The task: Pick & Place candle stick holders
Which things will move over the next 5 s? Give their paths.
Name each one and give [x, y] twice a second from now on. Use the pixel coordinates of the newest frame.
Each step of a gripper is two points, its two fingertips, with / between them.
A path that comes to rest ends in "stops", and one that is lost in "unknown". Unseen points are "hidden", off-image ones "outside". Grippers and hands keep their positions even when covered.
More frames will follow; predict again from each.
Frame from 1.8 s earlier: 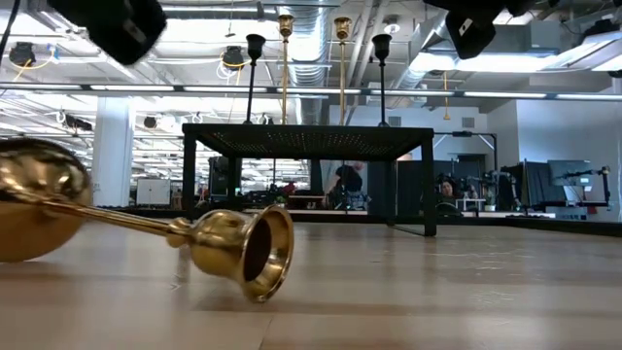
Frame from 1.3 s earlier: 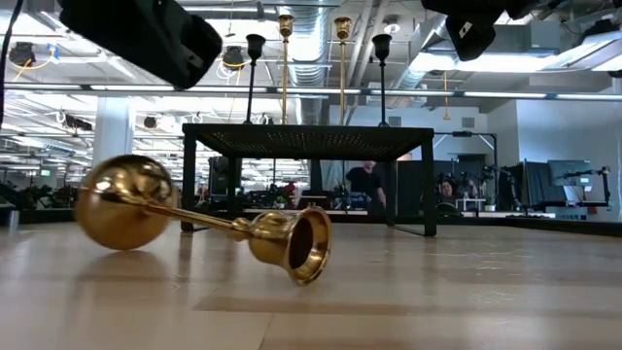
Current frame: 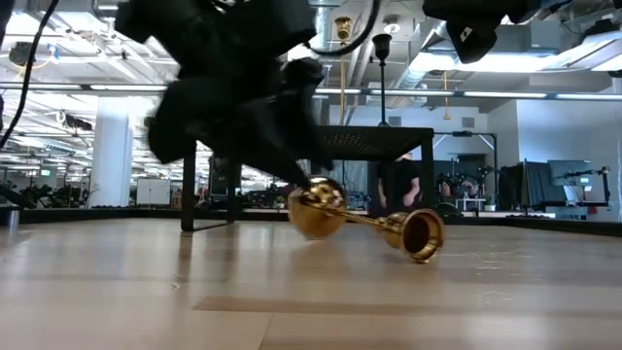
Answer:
gold candlestick holder: [360, 219] [431, 220] [502, 222] [559, 224] hidden hidden hidden hidden hidden hidden hidden
robot's left gripper: [354, 90]/[337, 100] [371, 69]/[358, 74] outside outside outside stops
robot's right gripper: [425, 10]/[425, 10] [441, 26]/[441, 26] [479, 55]/[479, 55] [535, 160]/[514, 161] [619, 177]/[573, 183] [537, 165]/[520, 170] [533, 166]/[520, 170] [588, 145]/[573, 156] [585, 140]/[575, 152] outside outside

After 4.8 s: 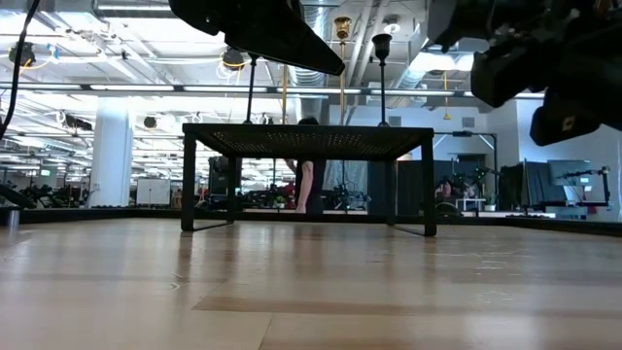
gold candlestick holder: hidden hidden hidden [614, 233] [592, 222] [552, 218] [513, 220] [573, 220] [565, 208] [548, 168] [507, 87]
robot's left gripper: outside outside outside outside outside outside outside [344, 5]/outside [344, 4]/outside [323, 23]/[325, 19] outside
robot's right gripper: outside outside outside outside outside [568, 214]/[538, 209] [523, 234]/[497, 225] [522, 244]/[510, 240] [520, 236]/[508, 233] [463, 177]/[454, 180] [414, 48]/[403, 62]

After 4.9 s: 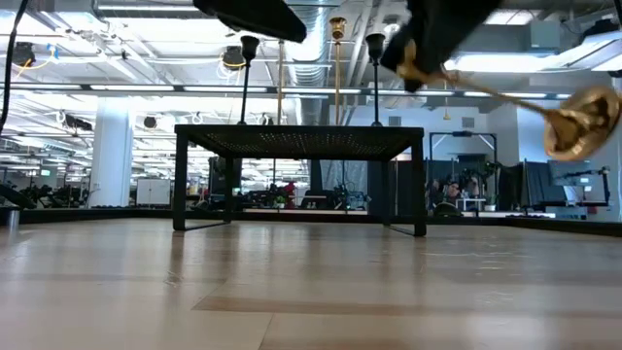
gold candlestick holder: [523, 104] [442, 19] [433, 19] [394, 35] [373, 26] [368, 23] [367, 21] [368, 19] [367, 21] [342, 17] [321, 51]
robot's right gripper: [425, 80]/[414, 92] outside outside outside outside outside outside outside outside outside outside

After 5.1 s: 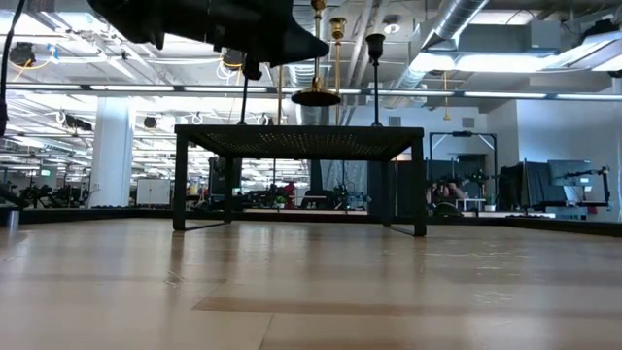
gold candlestick holder: [317, 60] [311, 65] [305, 56] [295, 52] [316, 61] [309, 68] [301, 78] stops
robot's left gripper: [327, 5]/[328, 4] [319, 32]/[319, 31] [317, 9]/[318, 8] outside [321, 12]/[323, 12] [316, 30]/[317, 30] [308, 49]/[310, 49] [310, 49]/[315, 47] [313, 49]/[320, 46] [310, 51]/[323, 45] [306, 27]/[330, 17]

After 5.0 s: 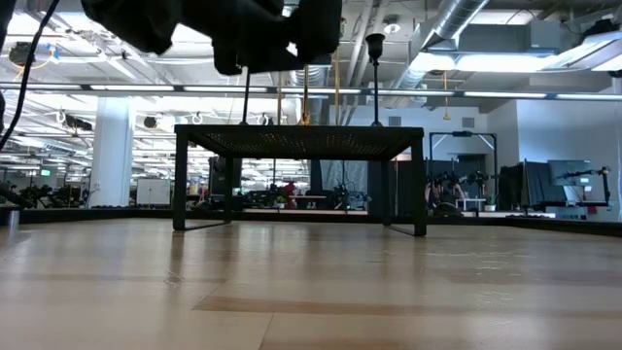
robot's left gripper: [306, 27]/[330, 17] outside outside outside outside outside stops
robot's right gripper: outside outside outside outside outside outside outside outside outside outside [594, 16]/[594, 16]

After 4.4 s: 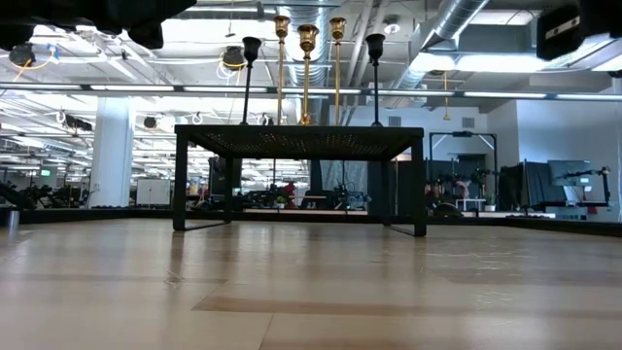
robot's left gripper: outside outside outside outside outside outside [145, 3]/[145, 3] [132, 48]/[131, 48] [132, 75]/[131, 75] [130, 102]/[129, 102] [130, 79]/[129, 78]
robot's right gripper: outside [593, 8]/[593, 8] [592, 24]/[592, 24] [592, 20]/[592, 20] [589, 22]/[589, 22] [583, 21]/[583, 21] [583, 21]/[583, 21] [584, 35]/[584, 35] stops

